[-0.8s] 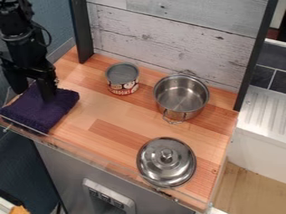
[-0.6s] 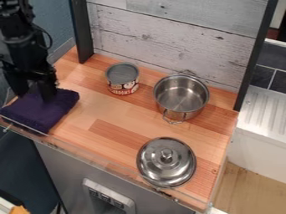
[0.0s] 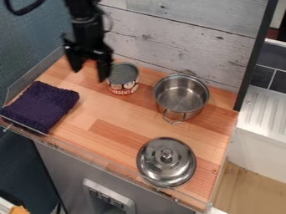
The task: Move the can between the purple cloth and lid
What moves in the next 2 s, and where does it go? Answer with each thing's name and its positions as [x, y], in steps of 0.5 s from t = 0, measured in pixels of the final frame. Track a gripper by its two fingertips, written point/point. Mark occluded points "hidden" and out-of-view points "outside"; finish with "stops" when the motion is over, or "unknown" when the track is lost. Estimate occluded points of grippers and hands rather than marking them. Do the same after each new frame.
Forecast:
mushroom can: [122, 79] [122, 79] [122, 79] [122, 79] [121, 93]
black robot gripper: [76, 71]/[102, 82] [100, 54]/[127, 62] [108, 59]/[134, 67] [116, 64]/[141, 72] [116, 80]/[141, 88]

